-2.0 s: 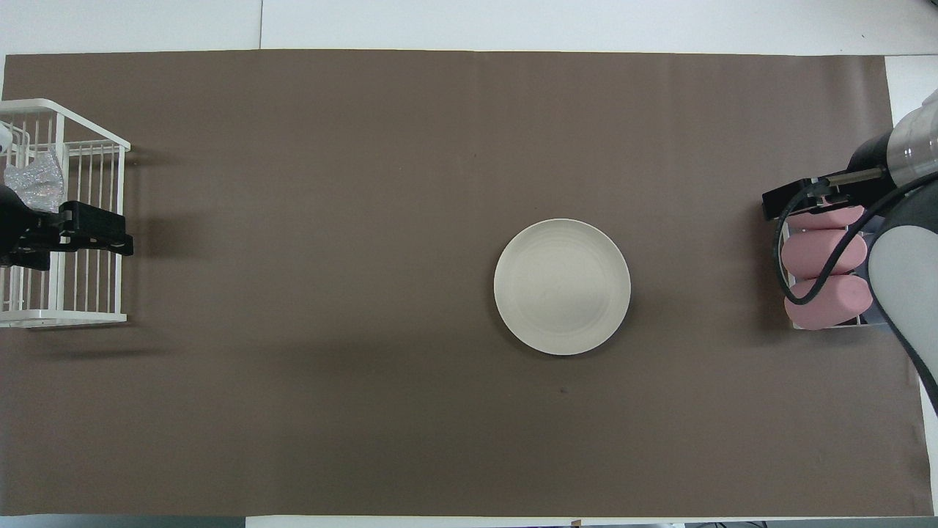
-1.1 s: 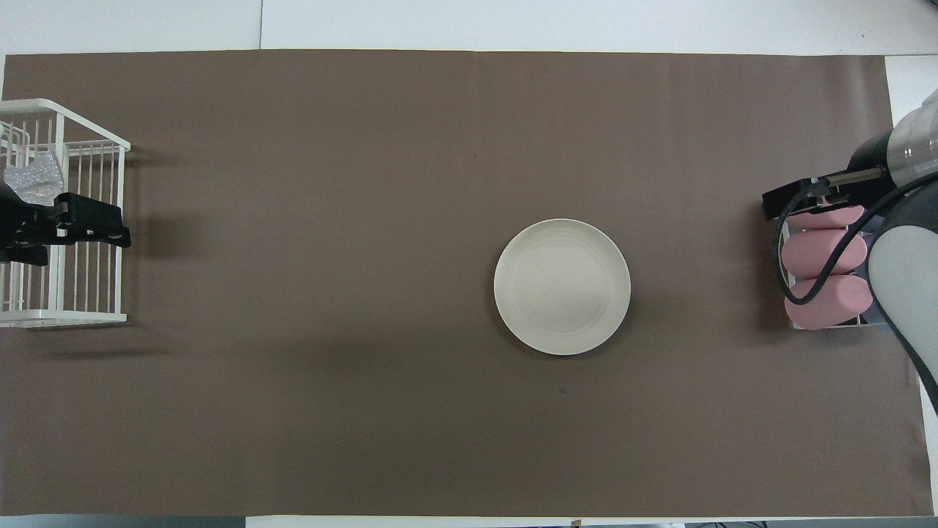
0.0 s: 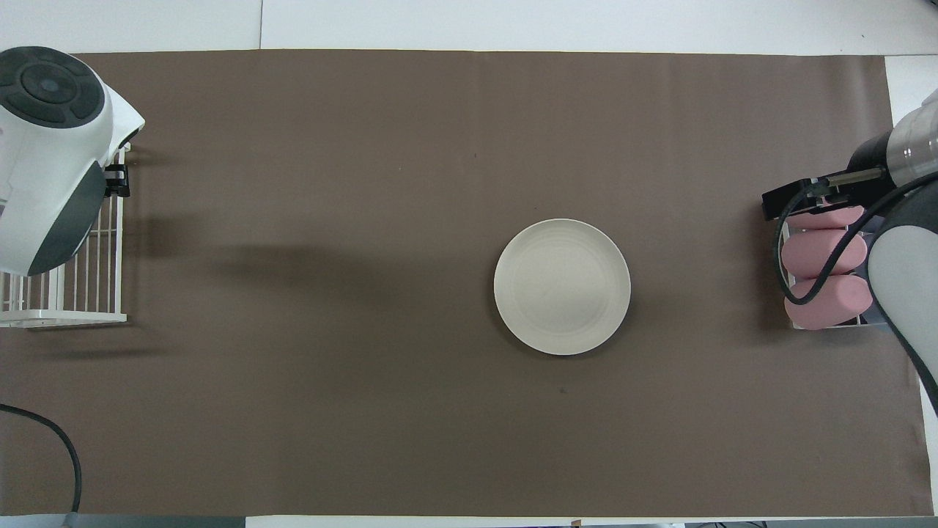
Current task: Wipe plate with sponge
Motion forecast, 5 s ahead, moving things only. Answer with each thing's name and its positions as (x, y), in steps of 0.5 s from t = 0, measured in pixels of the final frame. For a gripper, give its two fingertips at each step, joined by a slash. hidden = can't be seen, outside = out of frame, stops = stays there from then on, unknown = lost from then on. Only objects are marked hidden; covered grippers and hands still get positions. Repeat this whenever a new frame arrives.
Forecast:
silver mesh sponge: hidden hidden hidden hidden (78, 197) (145, 200) (229, 215) (291, 243) (341, 271) (390, 289) (407, 298)
robot's left gripper: (92, 195)/(5, 193) (86, 188)/(9, 187) (70, 187)/(19, 187) (38, 176)/(33, 176) (67, 176)/(62, 177) (156, 187)/(152, 189) (222, 191)/(219, 194) (284, 230)/(283, 232) (322, 259)/(321, 261) (387, 288)/(386, 289) (394, 297)/(393, 297)
robot's right gripper: (844, 197)/(768, 210) (844, 197)/(768, 210) (840, 197)/(764, 211) (838, 197)/(762, 211) (836, 214)/(758, 223) (785, 237)/(707, 214) (743, 260)/(678, 212) (631, 312)/(596, 241) (579, 315)/(554, 242) (452, 324)/(449, 254) (439, 343)/(439, 273)

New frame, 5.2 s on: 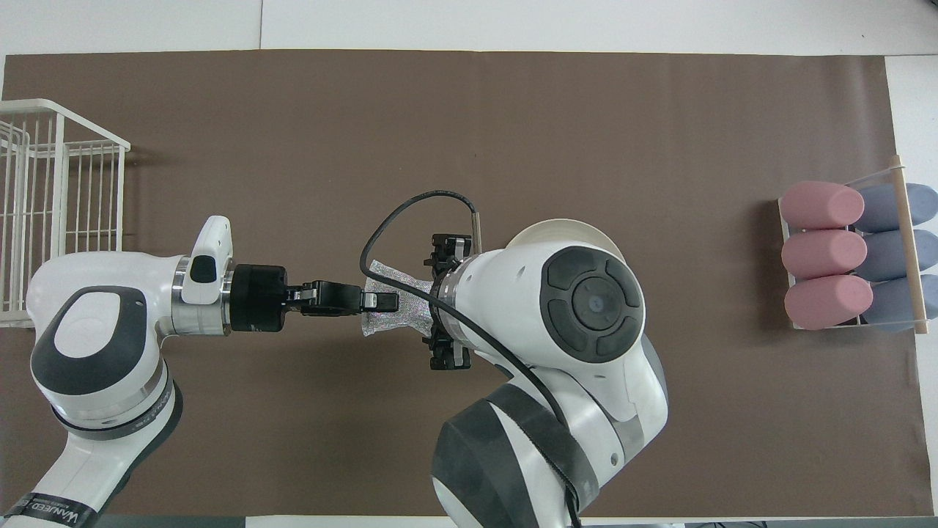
silver mesh sponge: (406, 301) (405, 302) (404, 303) (438, 303) (493, 301) (514, 313) (543, 304) (574, 289) (537, 304) (550, 299) (569, 288)
robot's left gripper: (393, 299)/(393, 300) (393, 301)/(392, 302) (392, 305)/(392, 305) (391, 302)/(387, 307) (376, 299)/(370, 307) (339, 308)/(326, 313) (297, 317)/(276, 319) (280, 301)/(248, 310) (283, 299)/(245, 303) (279, 292)/(240, 296) (271, 290)/(229, 292)
robot's right gripper: (434, 336)/(434, 267) (425, 334)/(425, 276) (419, 312)/(419, 302) (428, 311)/(427, 304) (506, 296)/(504, 290) (533, 307)/(531, 302) (540, 306)/(538, 301) (593, 280)/(590, 275) (538, 306)/(536, 301) (566, 289)/(563, 285) (591, 278)/(588, 274)

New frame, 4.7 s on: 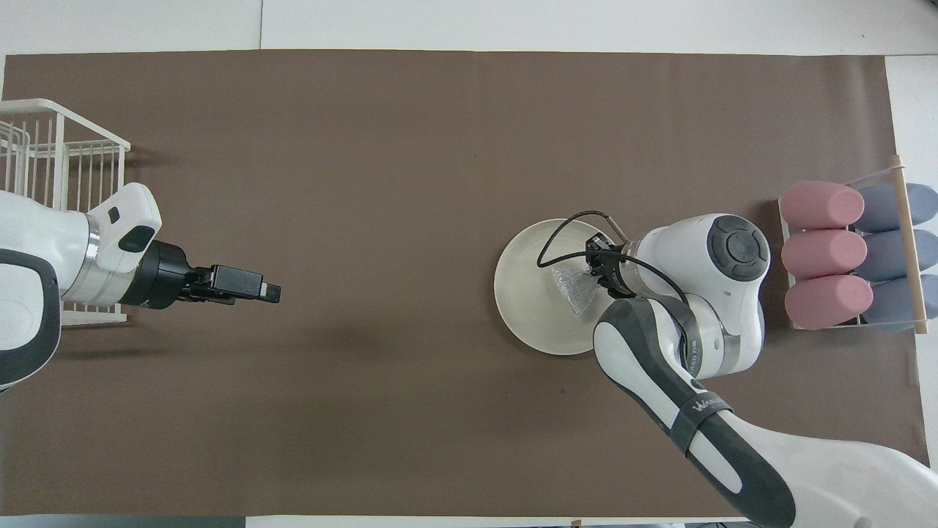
silver mesh sponge: (577, 286) (554, 295) (509, 313) (473, 307) (437, 302) (426, 304) (417, 307) (415, 308) (420, 307) (419, 306) (410, 304)
robot's left gripper: (274, 293)/(233, 296) (271, 289)/(229, 291) (273, 287)/(230, 290) (284, 288)/(242, 290) (312, 281)/(289, 293) (335, 289)/(332, 303) (385, 294)/(376, 307) (395, 300)/(391, 304) (395, 301)/(395, 302) (394, 299)/(393, 300) (386, 292)/(385, 293)
robot's right gripper: (593, 278)/(589, 273) (566, 289)/(563, 284) (533, 306)/(531, 301) (507, 286)/(505, 280) (456, 302)/(455, 295) (444, 308)/(443, 301) (436, 312)/(435, 305) (436, 312)/(435, 305) (440, 307)/(440, 299) (463, 321)/(453, 270) (562, 307)/(523, 256)

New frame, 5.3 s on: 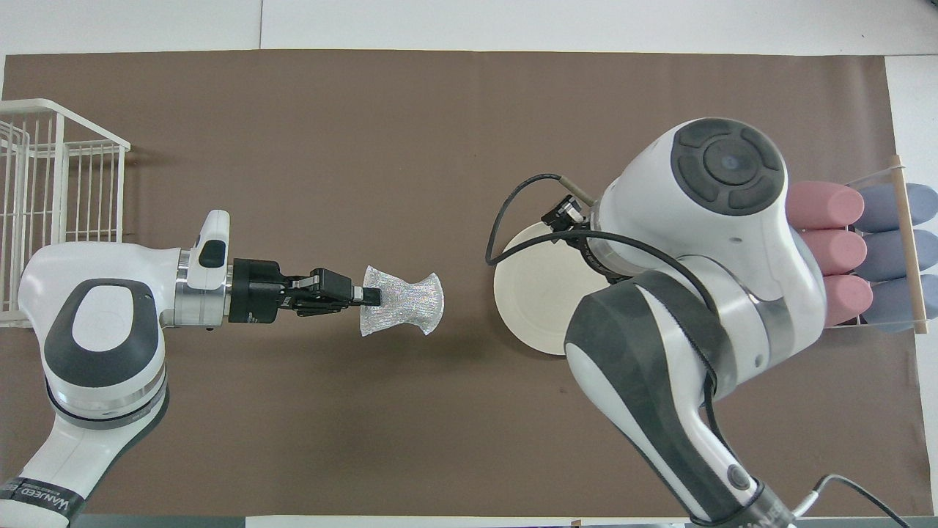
silver mesh sponge: (402, 302) (375, 298) (353, 297) (318, 302) (265, 253) hidden hidden hidden hidden hidden hidden
robot's left gripper: (376, 294)/(376, 295) (357, 290)/(355, 290) (348, 285)/(346, 286) (294, 294)/(292, 294) (193, 295)/(190, 295) (106, 268)/(103, 268) (30, 227)/(27, 227) (37, 209)/(35, 208) (43, 206)/(40, 206) (51, 203)/(45, 202) (78, 203)/(20, 200)
robot's right gripper: (610, 284)/(561, 238) (779, 231)/(708, 203) (876, 215)/(792, 203) (899, 204)/(810, 203) (914, 221)/(823, 223) (861, 236)/(781, 234) (858, 231)/(778, 229) (852, 231)/(774, 229) (863, 237)/(785, 233) (881, 238)/(801, 233) (908, 238)/(828, 233)

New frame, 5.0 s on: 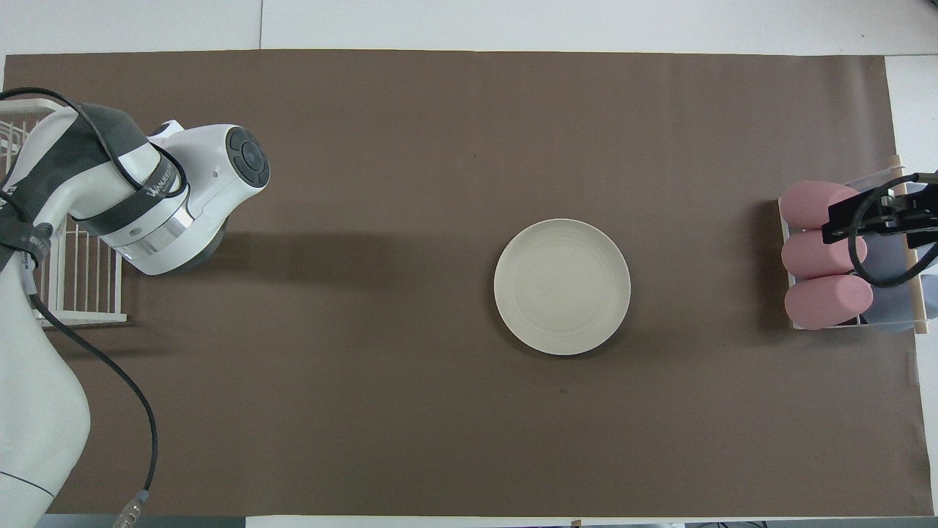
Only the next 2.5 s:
robot's left gripper: (76, 203)/(22, 200) (102, 200)/(29, 201) (109, 192)/(26, 202) (94, 191)/(10, 214) (103, 237)/(21, 258) (121, 250)/(43, 269)

